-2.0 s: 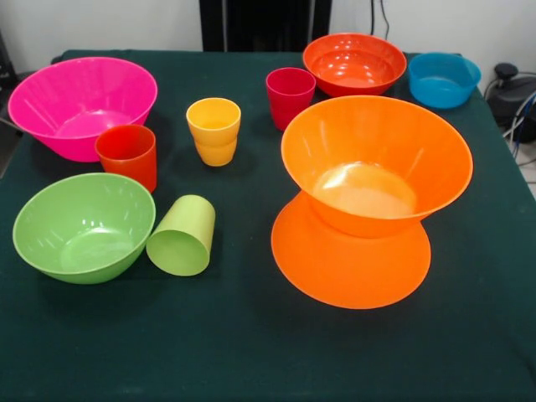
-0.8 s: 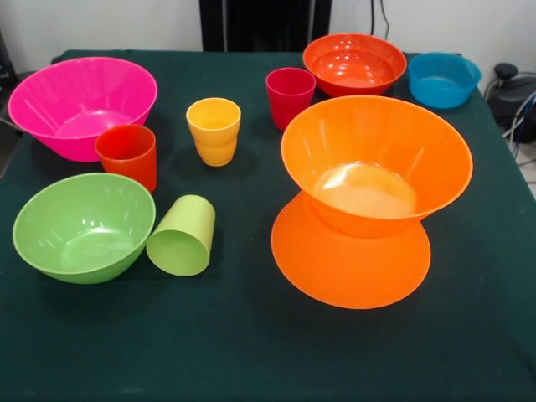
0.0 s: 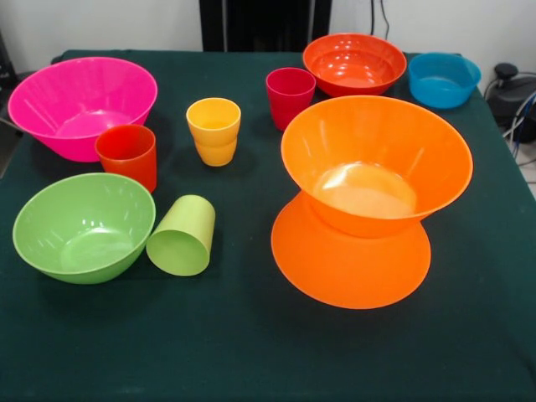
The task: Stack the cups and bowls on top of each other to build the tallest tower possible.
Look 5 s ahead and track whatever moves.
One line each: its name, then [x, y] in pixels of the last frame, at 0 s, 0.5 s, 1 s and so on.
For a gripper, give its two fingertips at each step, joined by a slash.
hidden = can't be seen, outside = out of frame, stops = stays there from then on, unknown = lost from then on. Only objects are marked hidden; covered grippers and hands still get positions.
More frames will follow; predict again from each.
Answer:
gripper: outside outside outside outside outside outside [318, 0]/outside [319, 16]/[274, 11] [316, 31]/[270, 26] [313, 48]/[268, 42] [318, 83]/[274, 78]

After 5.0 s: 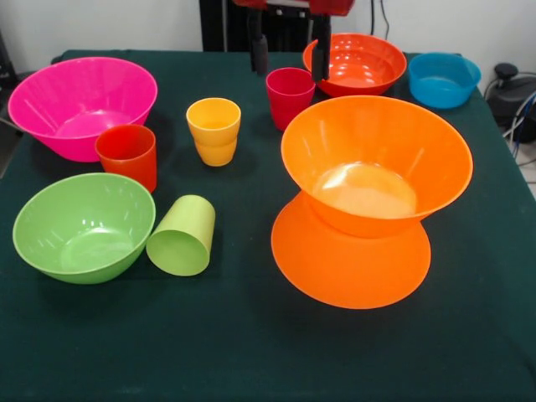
gripper: [319, 90]/[276, 84] [319, 109]/[278, 103] [325, 48]/[282, 43] outside outside [216, 10]/outside [192, 29]/[156, 16] [160, 45]/[127, 31] [160, 63]/[134, 46] [180, 75]/[163, 57] [172, 71]/[158, 52]

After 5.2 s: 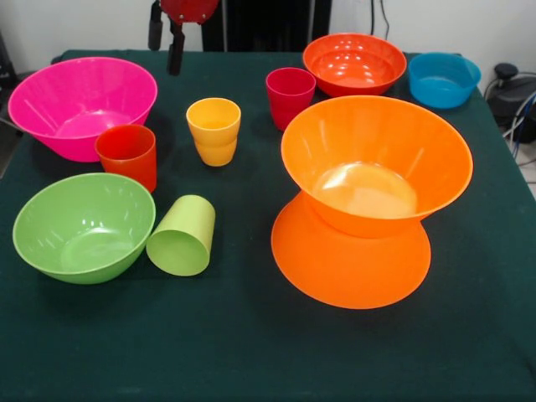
gripper: [170, 70]/[156, 52] [170, 73]/[158, 54] [198, 81]/[190, 63] [213, 79]/[208, 62] [211, 84]/[207, 66] [203, 100]/[200, 81] [207, 108]/[204, 90] [202, 110]/[200, 91] [187, 111]/[186, 93] [182, 110]/[180, 92] [194, 103]/[192, 85]

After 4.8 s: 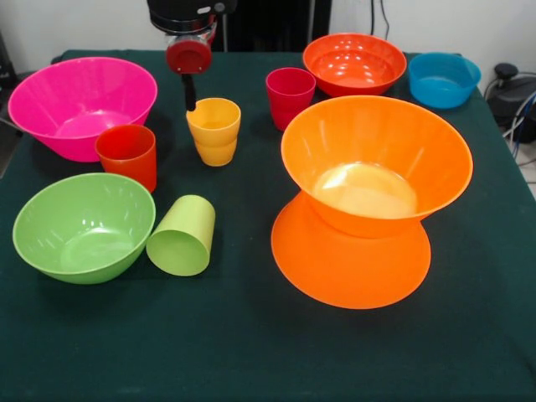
yellow cup: [214, 131] [214, 131] [214, 131] [214, 123] [215, 114] [219, 114] [214, 115] [210, 115] [209, 117] [209, 108] [209, 106]
gripper: [189, 106]/[186, 88] [199, 96]/[196, 79] [210, 94]/[205, 76] [211, 103]/[205, 86] [217, 112]/[210, 95] [216, 101]/[216, 101] [214, 102]/[214, 102] [208, 98]/[208, 98] [206, 86]/[206, 86] [209, 82]/[209, 82] [215, 84]/[215, 84]

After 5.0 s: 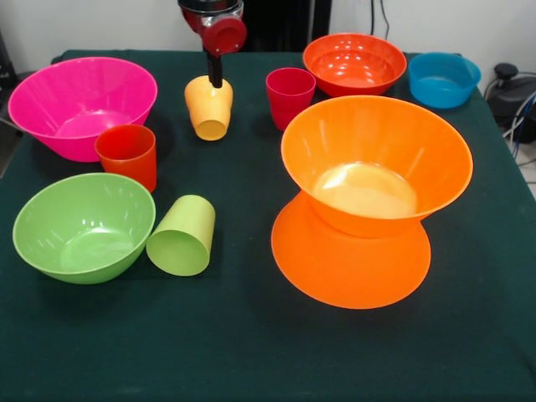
gripper: [215, 84]/[215, 84] [217, 83]/[217, 83] [210, 73]/[210, 73] [205, 82]/[205, 82] [217, 117]/[217, 117] [259, 140]/[229, 140] [269, 131]/[240, 132] [240, 129]/[207, 129] [215, 133]/[179, 131] [192, 149]/[156, 147] [165, 162]/[130, 159]

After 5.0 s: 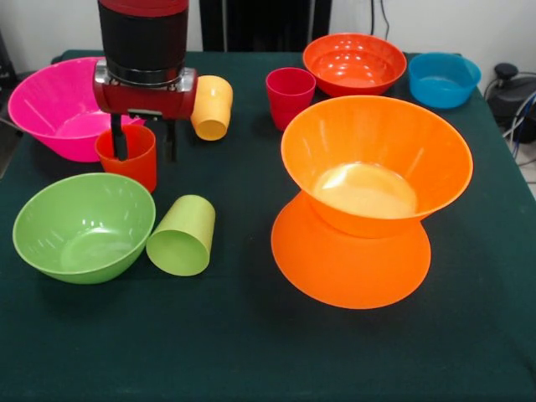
gripper: [166, 162]/[132, 159] [150, 156]/[115, 153] [156, 135]/[121, 132] [168, 128]/[134, 126] [180, 131]/[148, 130] [192, 137]/[160, 136] [194, 138]/[163, 138] [193, 138]/[162, 138] [187, 136]/[156, 136] [170, 132]/[138, 130] [163, 129]/[130, 127]

